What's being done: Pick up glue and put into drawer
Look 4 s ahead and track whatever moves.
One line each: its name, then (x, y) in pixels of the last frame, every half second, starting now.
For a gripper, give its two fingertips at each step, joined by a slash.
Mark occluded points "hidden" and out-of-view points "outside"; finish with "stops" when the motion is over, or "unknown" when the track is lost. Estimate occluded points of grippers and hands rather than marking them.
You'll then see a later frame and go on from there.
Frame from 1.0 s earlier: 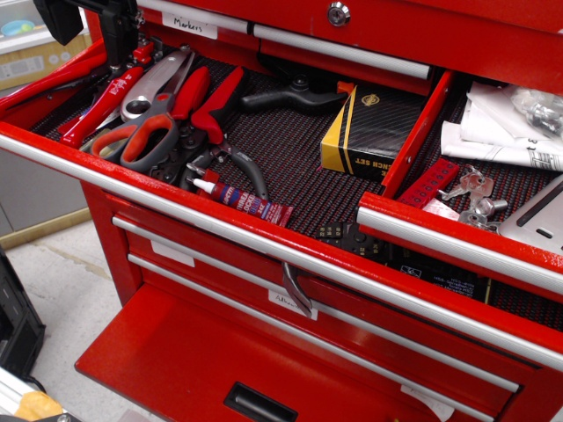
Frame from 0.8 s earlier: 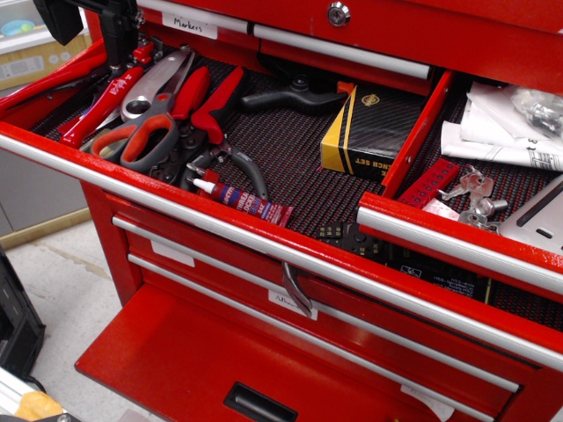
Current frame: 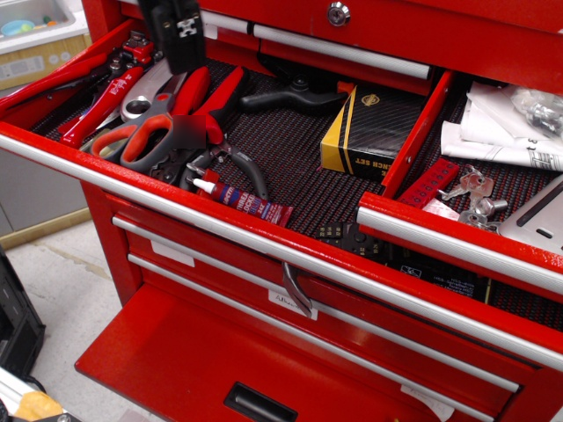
red threadlocker glue tube: (247, 203) (247, 203) (247, 203) (247, 203) (247, 203) (246, 204) (244, 202) (276, 173) (348, 53)
black robot gripper: (186, 71)/(189, 57) (236, 87)/(237, 72) (258, 113)/(259, 96) (276, 167)/(280, 147) (238, 208)/(247, 186) (234, 214)/(246, 189) (227, 218)/(241, 193) (243, 190)/(251, 167) (324, 83)/(320, 56)

